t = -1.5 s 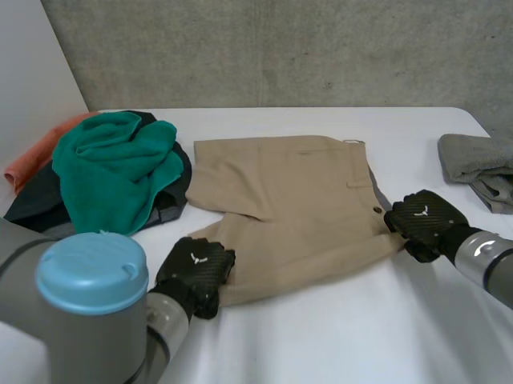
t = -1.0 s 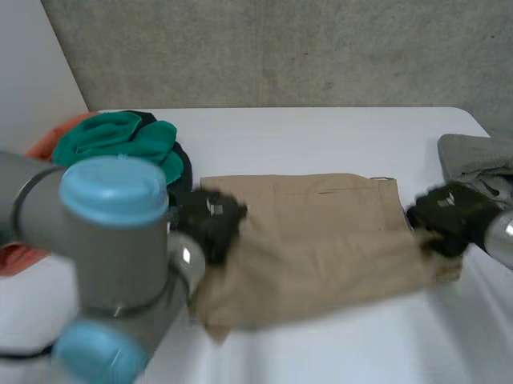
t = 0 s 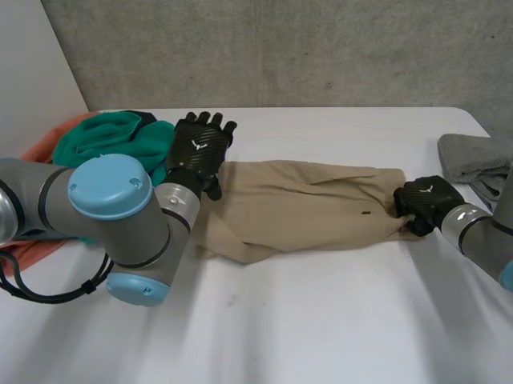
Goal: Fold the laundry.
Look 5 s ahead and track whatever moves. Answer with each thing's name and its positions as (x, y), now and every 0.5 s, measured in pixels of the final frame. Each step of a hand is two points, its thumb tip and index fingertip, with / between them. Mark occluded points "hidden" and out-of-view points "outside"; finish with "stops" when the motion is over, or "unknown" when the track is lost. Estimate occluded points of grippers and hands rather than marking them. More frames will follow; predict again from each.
tan shorts: (298, 208) (294, 216) (291, 223) (288, 231) (288, 232) (282, 230) (285, 184) (485, 124) (486, 137) (487, 150) (488, 158)
green towel: (117, 172) (117, 172) (117, 172) (117, 172) (117, 172) (117, 172) (117, 172) (117, 172) (117, 172) (117, 172) (141, 158)
left robot hand: (216, 197)/(233, 123) (236, 202)/(253, 129) (256, 208)/(273, 136) (257, 244)/(270, 177) (279, 213)/(317, 132) (287, 201)/(331, 117) (286, 187)/(329, 99) (286, 184)/(329, 93) (211, 166)/(242, 84) (136, 148)/(156, 76) (117, 157)/(125, 111)
right robot hand: (409, 227)/(397, 211) (382, 218)/(366, 182) (355, 208)/(336, 153) (332, 230)/(307, 171) (335, 254)/(300, 190) (315, 267)/(277, 207) (320, 184)/(305, 155) outside outside outside (407, 194)/(373, 121)

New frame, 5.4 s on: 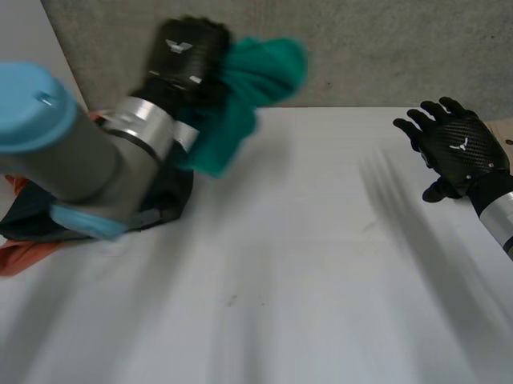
green towel: (236, 100) (333, 238) (344, 206) (355, 174) (339, 202) (322, 234) (329, 225) (325, 222) (306, 226) (298, 225) (297, 222)
left robot hand: (220, 96)/(227, 64) (263, 219)/(294, 146) (269, 170)/(291, 120) (275, 122)/(288, 95) (259, 179)/(275, 134) (236, 239)/(258, 176) (215, 207)/(230, 166) (200, 199)/(213, 159) (194, 227)/(212, 158) (189, 258)/(204, 220) (200, 248)/(217, 212)
right robot hand: (425, 197)/(394, 122) (439, 205)/(413, 130) (428, 178)/(408, 126) (417, 151)/(403, 122) (407, 155)/(394, 132) (407, 166)/(393, 143) (444, 175)/(421, 151) (453, 189)/(424, 154) (418, 209)/(389, 152) (425, 245)/(394, 203) (423, 230)/(397, 198)

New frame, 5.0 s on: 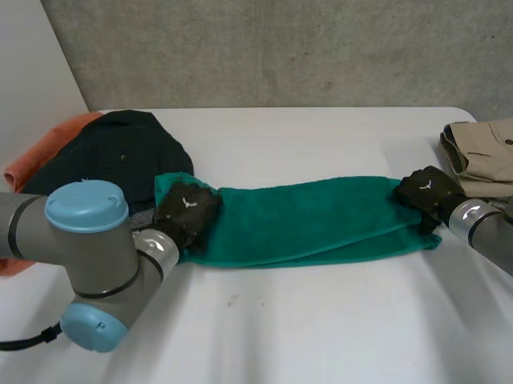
green towel: (297, 222) (296, 222) (296, 213) (301, 160) (299, 109) (286, 61) (291, 152) (310, 209) (323, 230) (317, 225) (300, 236)
left robot hand: (200, 248)/(217, 212) (198, 249)/(212, 218) (190, 222)/(201, 192) (156, 113)/(168, 81) (137, 47)/(148, 15) (137, 43)/(147, 16) (177, 184)/(189, 159) (173, 263)/(188, 233) (153, 297)/(168, 262) (136, 246)/(147, 219) (115, 236)/(135, 206)
right robot hand: (423, 230)/(397, 198) (420, 223)/(398, 193) (418, 214)/(399, 186) outside outside (471, 44)/(463, 18) (446, 178)/(430, 153) (462, 232)/(437, 207) (484, 242)/(455, 215) (496, 226)/(466, 196) (505, 196)/(480, 169)

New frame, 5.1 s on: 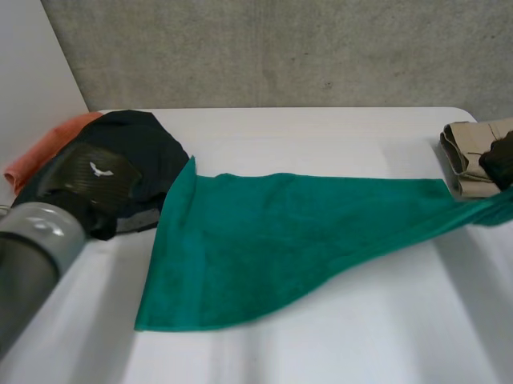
green towel: (297, 238) (309, 238) (311, 238) (314, 240) (314, 240) (314, 240) (319, 233) (333, 224) (321, 224) (311, 77) (314, 106)
left robot hand: (111, 234)/(133, 204) (173, 318)/(198, 274) (189, 330)/(211, 288) (197, 306)/(218, 264) (199, 305)/(221, 257) (201, 321)/(223, 269) (195, 278)/(206, 246) (162, 253)/(176, 219) (132, 236)/(150, 206) (138, 74)/(149, 44) (154, 92)/(167, 55)
right robot hand: (507, 190)/(483, 164) (489, 205)/(463, 178) (487, 216)/(463, 188) (475, 233)/(450, 205) (472, 237)/(447, 207) (469, 243)/(441, 212) (466, 247)/(438, 216) (478, 232)/(450, 202) (511, 194)/(491, 168) (501, 56)/(492, 31) (486, 80)/(476, 53)

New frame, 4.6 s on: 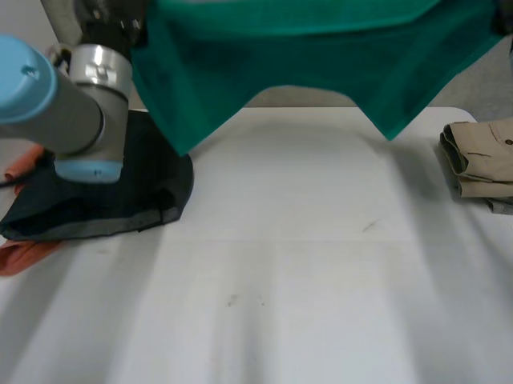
green towel: (309, 48) (315, 121) (321, 193) (324, 236) (323, 233) (322, 233) (347, 239) (361, 249) (314, 253) stops
left robot hand: (139, 42)/(149, 12) (158, 104)/(171, 66) (177, 167)/(193, 120) (186, 214)/(206, 157) (181, 238)/(203, 170) (178, 234)/(198, 156) (180, 236)/(199, 155) (176, 229)/(196, 147) (191, 229)/(215, 148) (258, 242)/(290, 174) (244, 240)/(259, 185)
right robot hand: (499, 29)/(492, 3) (483, 92)/(472, 65) (468, 156)/(451, 128) (469, 209)/(448, 177) (496, 246)/(473, 209) outside (475, 268)/(449, 219) outside (309, 300)/(244, 243) (412, 297)/(370, 233) (394, 286)/(366, 239)

